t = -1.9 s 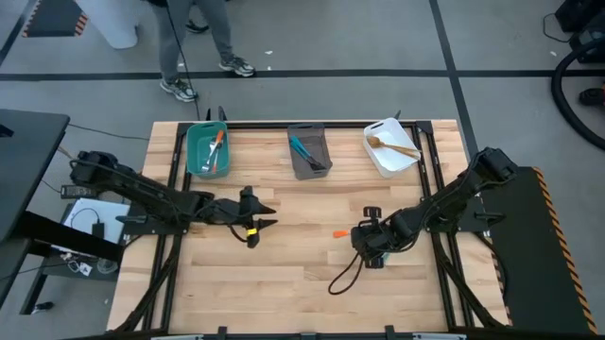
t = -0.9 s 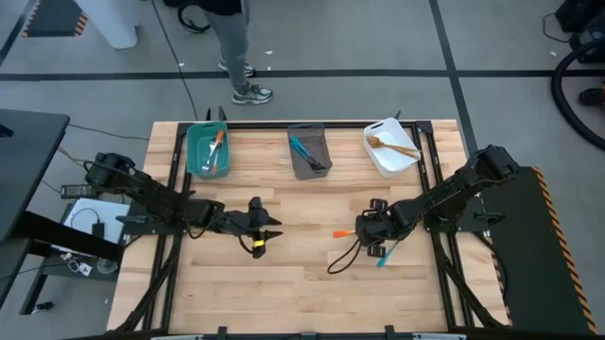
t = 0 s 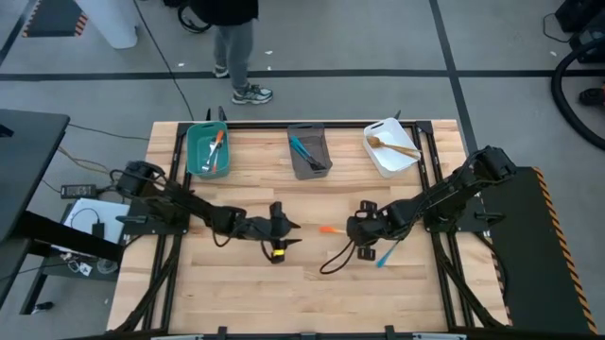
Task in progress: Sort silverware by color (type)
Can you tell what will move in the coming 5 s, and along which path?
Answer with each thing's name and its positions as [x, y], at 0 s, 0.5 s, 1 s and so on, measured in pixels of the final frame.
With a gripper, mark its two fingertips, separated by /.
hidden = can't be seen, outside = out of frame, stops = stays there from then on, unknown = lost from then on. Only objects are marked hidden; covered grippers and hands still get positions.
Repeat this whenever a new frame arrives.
orange-handled utensil: [345, 232] [335, 233] [325, 235] [322, 235] [322, 234] [322, 234] [308, 233] [286, 231] [251, 206] [221, 180] [214, 166]
robot's left gripper: [300, 227]/[300, 240] [316, 230]/[314, 243] [321, 226]/[317, 238] [321, 228]/[318, 235] [322, 229]/[322, 230] [321, 229]/[321, 230] [315, 233]/[315, 233] [295, 224]/[295, 225] [264, 200]/[264, 201] [243, 174]/[244, 175] [230, 153]/[231, 154]
robot's right gripper: [354, 234]/[354, 233] [345, 238]/[346, 238] [331, 242]/[331, 241] [323, 237]/[323, 237] [323, 237]/[323, 237] [321, 238]/[324, 235] [323, 235]/[326, 229] [328, 220]/[331, 212] [320, 213]/[324, 202] stops

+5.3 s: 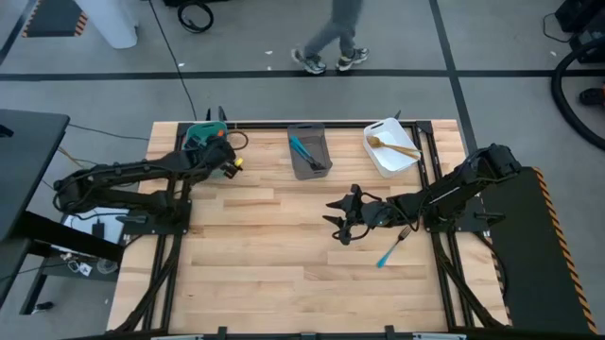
robot's left gripper: [220, 148]/[221, 149] [213, 143]/[214, 144] [213, 146]/[214, 146] [207, 146]/[208, 147] [207, 152]/[208, 152] [208, 149]/[212, 152] [227, 144]/[232, 148] [245, 161]/[248, 166] [254, 169]/[257, 174] stops
robot's right gripper: [323, 216]/[326, 205] [323, 218]/[326, 207] [323, 218]/[326, 207] [324, 219]/[327, 208] [324, 219]/[327, 209] [323, 220]/[326, 209] [325, 220]/[328, 209] [338, 236]/[339, 225] [376, 246]/[374, 236] [395, 247]/[391, 238] [401, 249]/[396, 241]

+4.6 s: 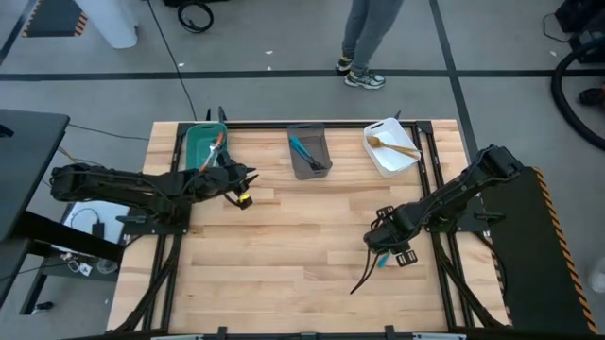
blue-handled fork: [394, 247] [394, 247] hidden hidden hidden [365, 239] [359, 243] [354, 243] [348, 243] [338, 235] [327, 228]
robot's left gripper: [256, 169]/[258, 175] [255, 169]/[258, 175] [256, 170]/[258, 175] [265, 189]/[266, 195] [273, 199]/[273, 205] [277, 203]/[277, 209] [279, 202]/[279, 208] [279, 201]/[280, 207] [279, 201]/[280, 207] [280, 201]/[280, 207] [275, 194]/[276, 201]
robot's right gripper: [395, 247]/[391, 238] [401, 249]/[397, 241] [395, 246]/[394, 244] [387, 243]/[387, 243] [377, 240]/[377, 239] [370, 242]/[370, 242] [363, 243]/[363, 243] [356, 243]/[356, 242] [349, 245]/[349, 244] [337, 242]/[337, 242] [324, 233]/[324, 233]

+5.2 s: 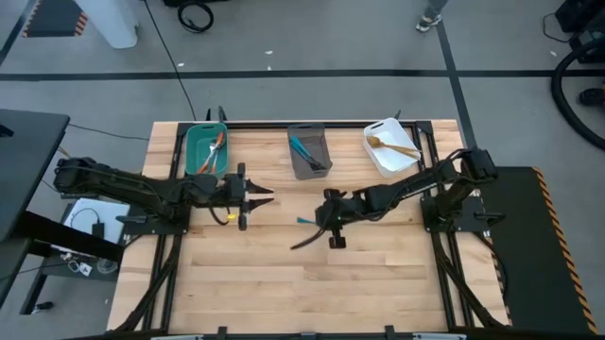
blue-handled fork: [322, 225] [312, 203] [309, 179] [308, 158] [307, 149] [307, 151] [306, 154] stops
robot's right gripper: [318, 225]/[318, 225] [307, 202]/[307, 201] [298, 181]/[298, 181] [292, 160]/[292, 160] [298, 141]/[298, 140] [304, 144]/[304, 143] [313, 152]/[313, 152] [315, 155]/[315, 155] [314, 156]/[315, 154] [314, 149]/[316, 147] [325, 143]/[327, 140]

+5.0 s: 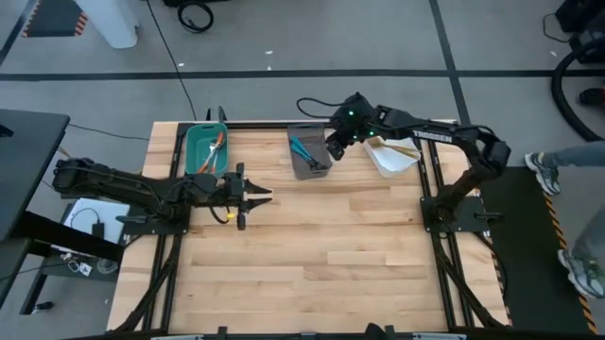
robot's left gripper: [272, 192]/[273, 199] [261, 183]/[262, 190] [248, 176]/[250, 182] [250, 181]/[251, 187] [238, 177]/[240, 181] [234, 179]/[234, 181] stops
robot's right gripper: [325, 143]/[327, 140] [337, 138]/[339, 135] [359, 145]/[361, 142] [374, 159]/[376, 156] [380, 164]/[381, 161] [382, 168]/[382, 164] [379, 173]/[379, 170] stops

